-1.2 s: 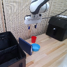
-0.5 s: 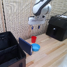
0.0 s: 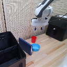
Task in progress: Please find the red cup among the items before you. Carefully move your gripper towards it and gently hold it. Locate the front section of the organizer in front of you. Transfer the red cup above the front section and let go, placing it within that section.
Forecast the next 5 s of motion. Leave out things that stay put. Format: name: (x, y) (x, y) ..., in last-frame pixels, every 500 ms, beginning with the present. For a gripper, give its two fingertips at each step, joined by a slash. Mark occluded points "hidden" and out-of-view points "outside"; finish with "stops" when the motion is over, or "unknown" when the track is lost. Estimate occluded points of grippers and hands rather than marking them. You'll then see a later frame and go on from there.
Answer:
red plastic cup: (34, 39) (34, 39) (34, 39) (34, 40) (34, 40) (34, 40) (35, 39) (35, 33) (34, 28) (31, 23) (28, 20)
gripper: (41, 29)/(36, 30) (41, 33)/(35, 33) (40, 37)/(35, 37) (40, 40)/(35, 41) (40, 41)/(35, 41) (39, 41)/(36, 41) (37, 39)/(37, 40) (38, 34)/(38, 34) (36, 29)/(36, 29) (34, 24)/(34, 24) (31, 21)/(31, 21)

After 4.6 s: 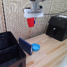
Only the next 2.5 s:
red plastic cup: (31, 22) (27, 19) (19, 24) (12, 30) (6, 42) (5, 53)
gripper: (34, 23)/(34, 23) (30, 21)/(30, 21) (24, 23)/(24, 23) (17, 30)/(16, 30) (12, 40)/(11, 40) (10, 52)/(9, 52)

